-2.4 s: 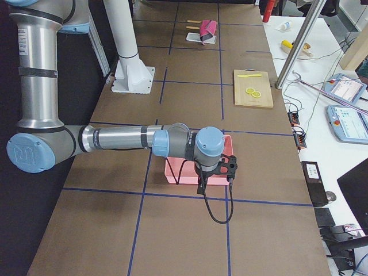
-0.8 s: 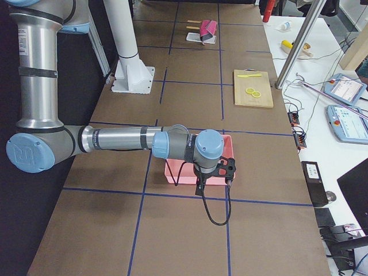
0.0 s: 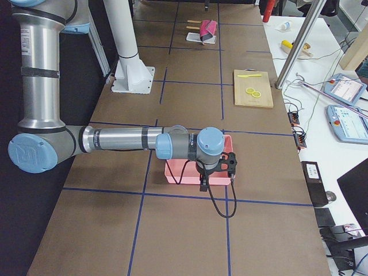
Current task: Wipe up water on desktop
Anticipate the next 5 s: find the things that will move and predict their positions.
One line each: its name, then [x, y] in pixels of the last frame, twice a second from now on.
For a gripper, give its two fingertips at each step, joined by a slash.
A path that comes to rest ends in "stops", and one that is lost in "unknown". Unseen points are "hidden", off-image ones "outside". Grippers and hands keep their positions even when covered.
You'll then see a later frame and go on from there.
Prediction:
pink cloth: [208, 30] [208, 30] [208, 30] [209, 30] [209, 30] [213, 29] [209, 44] [207, 59] [209, 69] [210, 79] [209, 80]
robot's left gripper: [208, 7]/[206, 11] [210, 16]/[209, 21] [211, 18]/[209, 23] [211, 21]/[210, 23] [212, 22]/[211, 22] [216, 21]/[216, 21] [214, 34]/[214, 34] [210, 49]/[210, 50] [213, 61]/[213, 61] [213, 69]/[214, 69] [212, 72]/[212, 72]
robot's right gripper: [204, 166]/[203, 186] [203, 166]/[202, 186] [203, 166]/[202, 186] [203, 166]/[202, 186] [203, 166]/[202, 186] [205, 161]/[205, 181] [210, 139]/[211, 157] [203, 110]/[206, 126] [199, 85]/[203, 100] [199, 70]/[205, 82] [201, 67]/[207, 77]

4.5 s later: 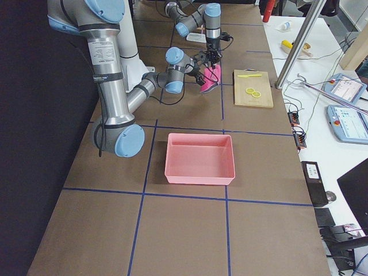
pink cloth: [210, 79] [209, 80] [208, 81] [206, 80] [205, 80] [205, 80] [204, 80] [201, 88] [197, 97] [194, 97] [192, 97]
robot's left gripper: [213, 69]/[214, 69] [212, 72]/[212, 72] [211, 71]/[211, 71] [209, 69]/[210, 69] [208, 69]/[208, 69] [207, 69]/[208, 69] [206, 66]/[208, 67] [209, 49]/[217, 50] [211, 42]/[218, 43] [214, 30]/[220, 32] [215, 23]/[220, 25]
robot's right gripper: [199, 70]/[205, 83] [201, 67]/[207, 77] [199, 68]/[206, 77] [198, 69]/[204, 78] [199, 70]/[205, 78] [202, 75]/[205, 78] [204, 78]/[204, 78] [202, 85]/[202, 85] [198, 98]/[198, 98] [192, 103]/[192, 103] [192, 86]/[192, 87]

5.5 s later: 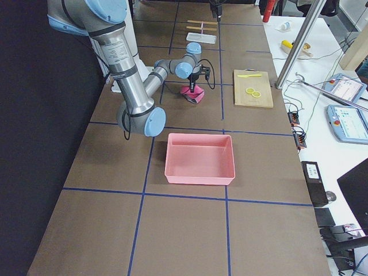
pink cloth: [193, 94] [192, 94] [192, 94] [192, 95] [193, 101] [194, 107] [195, 114] [196, 132] [196, 150] [197, 167] [197, 167]
robot's left gripper: [215, 18]/[219, 21] [214, 17]/[218, 21] [214, 16]/[218, 20] [215, 14]/[218, 18] [214, 14]/[218, 17] [215, 13]/[218, 16] [215, 11]/[219, 15] [215, 11]/[218, 14] [215, 11]/[218, 15] [215, 11]/[218, 14] [213, 9]/[215, 13]
robot's right gripper: [192, 93]/[192, 93] [191, 116]/[191, 117] [192, 109]/[192, 110] [192, 88]/[192, 89] [193, 90]/[192, 91] [191, 107]/[191, 107] [198, 109]/[198, 109] [203, 124]/[203, 125] [199, 153]/[200, 154] [200, 157]/[202, 163] [205, 146]/[209, 161]

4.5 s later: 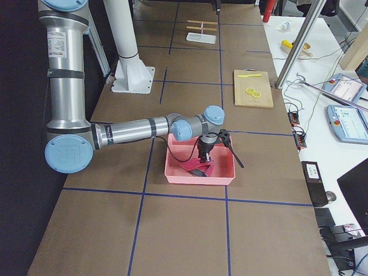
robot's left gripper: [215, 11]/[218, 14] [213, 9]/[216, 13] [212, 2]/[212, 8] outside outside outside outside outside outside stops
robot's right gripper: [200, 157]/[202, 163] [204, 146]/[209, 161] [207, 152]/[211, 170] [202, 159]/[205, 179] [195, 167]/[197, 187] [194, 170]/[197, 190] [196, 170]/[199, 190] [198, 171]/[201, 190] [197, 172]/[201, 191] stops

